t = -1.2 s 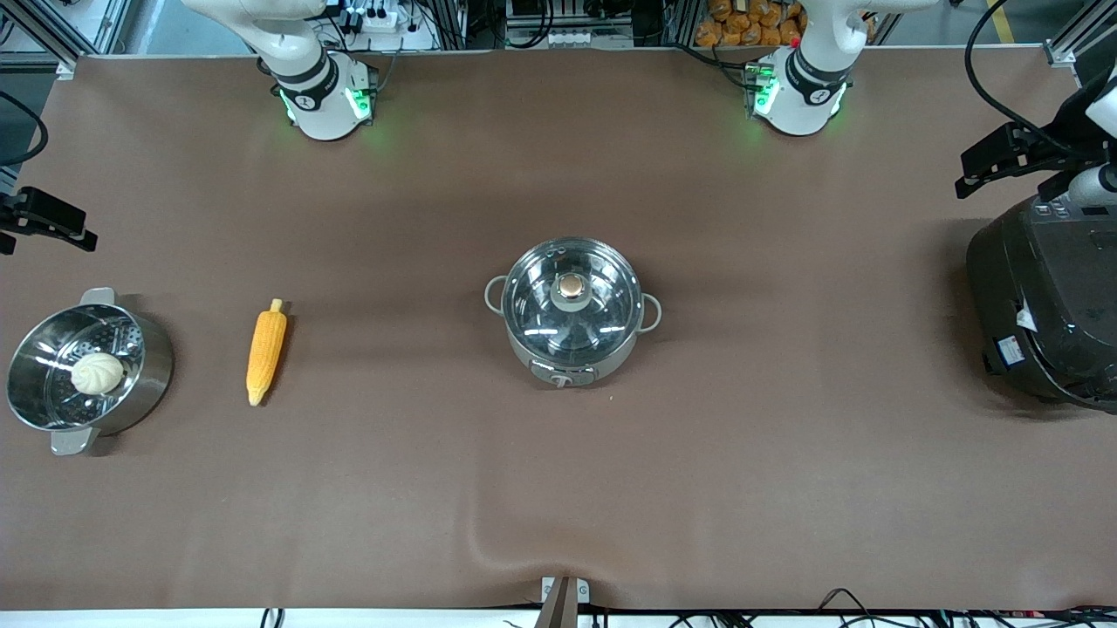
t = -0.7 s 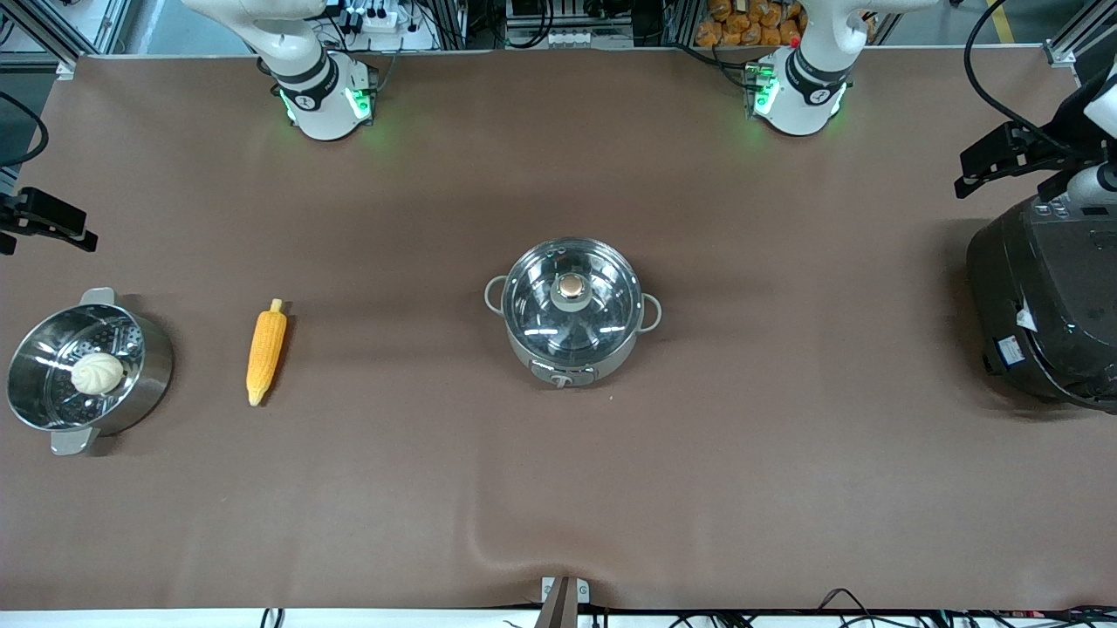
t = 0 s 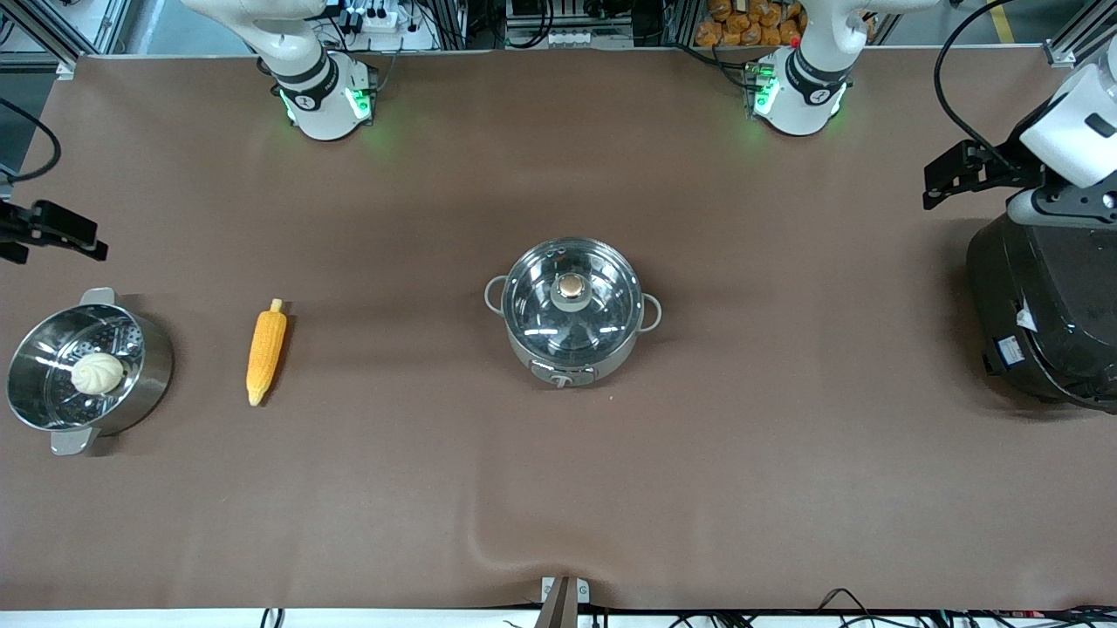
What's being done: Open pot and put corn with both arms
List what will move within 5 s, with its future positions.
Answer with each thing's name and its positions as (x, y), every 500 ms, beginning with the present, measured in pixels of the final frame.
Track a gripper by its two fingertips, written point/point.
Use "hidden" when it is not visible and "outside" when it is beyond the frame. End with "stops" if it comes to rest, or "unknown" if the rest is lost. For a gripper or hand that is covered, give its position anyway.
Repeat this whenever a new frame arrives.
yellow corn cob: (265, 352) (265, 352) (265, 352) (265, 352) (265, 353) (249, 352) (239, 347) (248, 342) (260, 338) (329, 324) (490, 291)
glass pot lid with knob: (571, 300) (571, 300) (571, 300) (571, 300) (571, 300) (571, 300) (571, 300) (574, 302) (581, 306) (668, 334) (805, 369)
robot's left gripper: (928, 204)/(1004, 209) (887, 221)/(960, 230) (806, 262)/(874, 269) (692, 284)/(754, 288) (580, 290)/(637, 289) (550, 285)/(601, 283) (548, 290)/(600, 288) (556, 293)/(583, 289) (557, 295)/(585, 290) (656, 336)/(685, 324) (811, 371)/(838, 356)
robot's right gripper: (29, 257)/(102, 254) (83, 292)/(149, 289) (157, 321)/(212, 319) (226, 329)/(272, 326) (249, 334)/(280, 333) (247, 336)/(264, 334) (220, 327)/(239, 324) (239, 318)/(260, 315) (246, 313)/(267, 310) (306, 303)/(328, 301) (503, 262)/(524, 260)

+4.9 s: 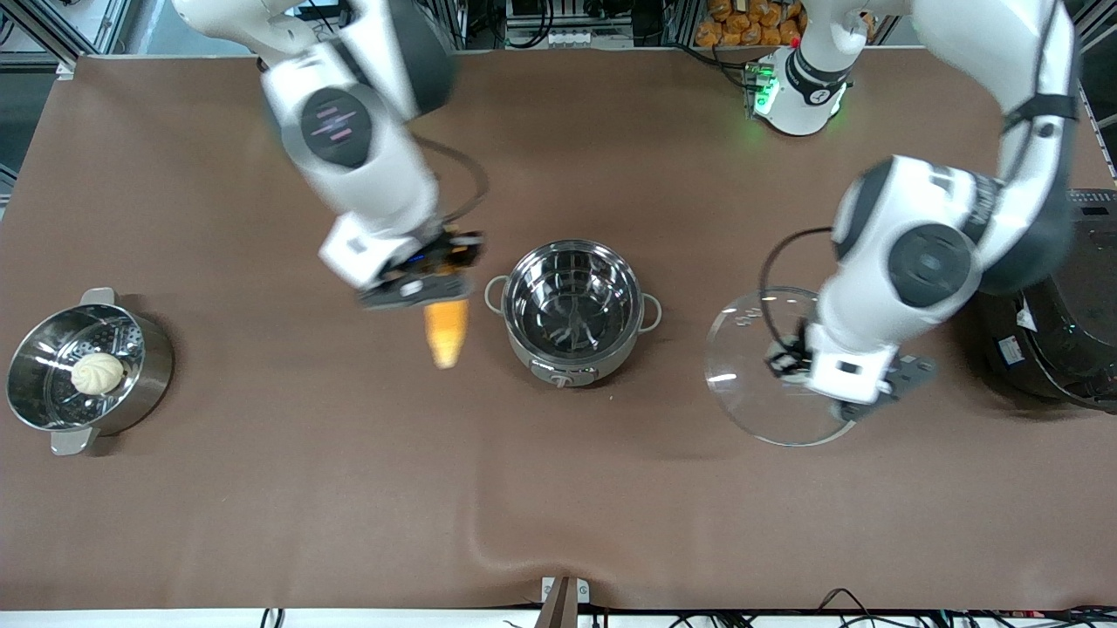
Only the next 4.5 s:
yellow corn cob: (445, 302) (580, 272) (571, 294) (571, 299) stops
glass pot lid with knob: (785, 366) (839, 371) (810, 357) (800, 362) (791, 368) stops
robot's left gripper: (780, 368)/(807, 352) (834, 377)/(859, 364) (806, 356)/(831, 345) (797, 362)/(819, 352) (782, 370)/(804, 360) (783, 377)/(824, 359) (845, 347)/(898, 333) (896, 282)/(961, 273) (941, 222)/(1018, 222) (969, 185)/(1048, 192)
robot's right gripper: (437, 274)/(458, 272) (569, 254)/(588, 252) (557, 277)/(580, 276) (530, 290)/(582, 289) (348, 329)/(410, 325) (190, 327)/(254, 325) (96, 277)/(169, 277) (55, 273)/(128, 274) (40, 278)/(113, 277) (31, 262)/(105, 262)

